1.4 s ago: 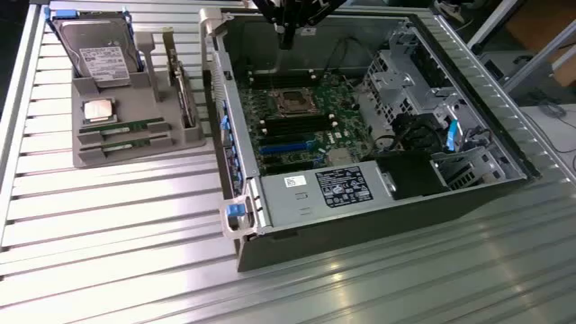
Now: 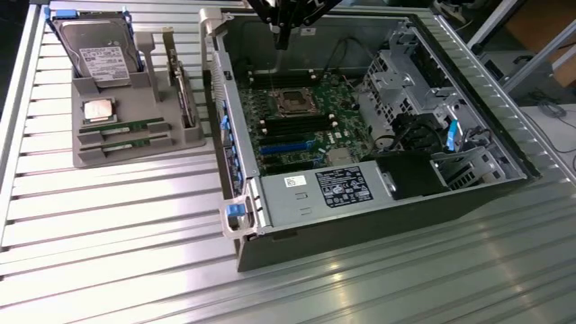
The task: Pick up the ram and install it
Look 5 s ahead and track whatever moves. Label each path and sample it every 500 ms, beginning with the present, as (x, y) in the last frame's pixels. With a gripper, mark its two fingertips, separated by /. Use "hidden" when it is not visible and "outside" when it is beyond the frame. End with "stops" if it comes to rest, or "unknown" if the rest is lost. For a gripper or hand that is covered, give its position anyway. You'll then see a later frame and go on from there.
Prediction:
black robot gripper: (278, 49)/(284, 49) (275, 49)/(281, 49) (272, 49)/(278, 49) (269, 49)/(275, 49) (265, 49)/(272, 49) (259, 49)/(265, 49) (253, 49)/(259, 49) (247, 50)/(253, 50) (236, 50)/(242, 50) (227, 50)/(233, 50) (217, 50)/(224, 50)

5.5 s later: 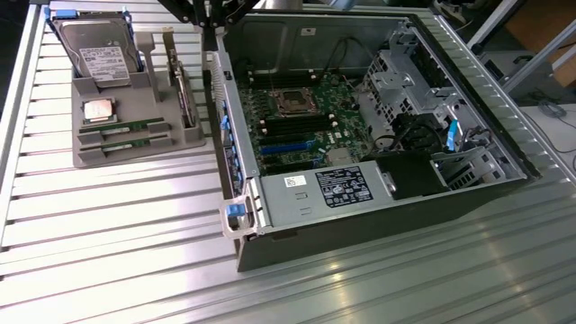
black robot gripper: (208, 50)/(214, 50) (202, 50)/(208, 50) (187, 51)/(194, 51) (175, 51)/(182, 51) (163, 51)/(169, 51) (151, 52)/(157, 52) (139, 52)/(145, 52) (129, 52)/(135, 52) (125, 52)/(131, 52) (121, 52)/(127, 52) (120, 52)/(126, 52)

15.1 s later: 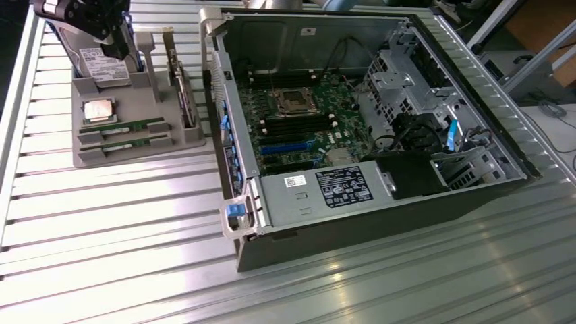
black robot gripper: (117, 59)/(121, 55) (116, 59)/(119, 55) (116, 59)/(119, 55) (116, 59)/(118, 55) (117, 59)/(118, 55) (117, 59)/(118, 56) (117, 59)/(118, 56) (117, 62)/(118, 59) (117, 65)/(118, 62) (117, 68)/(118, 65) (117, 70)/(118, 67)

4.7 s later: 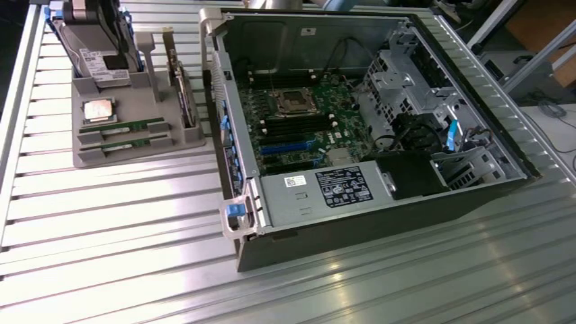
black robot gripper: (117, 69)/(118, 66) (117, 71)/(118, 68) (117, 73)/(118, 70) (117, 75)/(118, 71) (117, 77)/(117, 73) (116, 78)/(117, 74) (115, 80)/(116, 76) (114, 82)/(115, 78) (114, 83)/(115, 80) stops

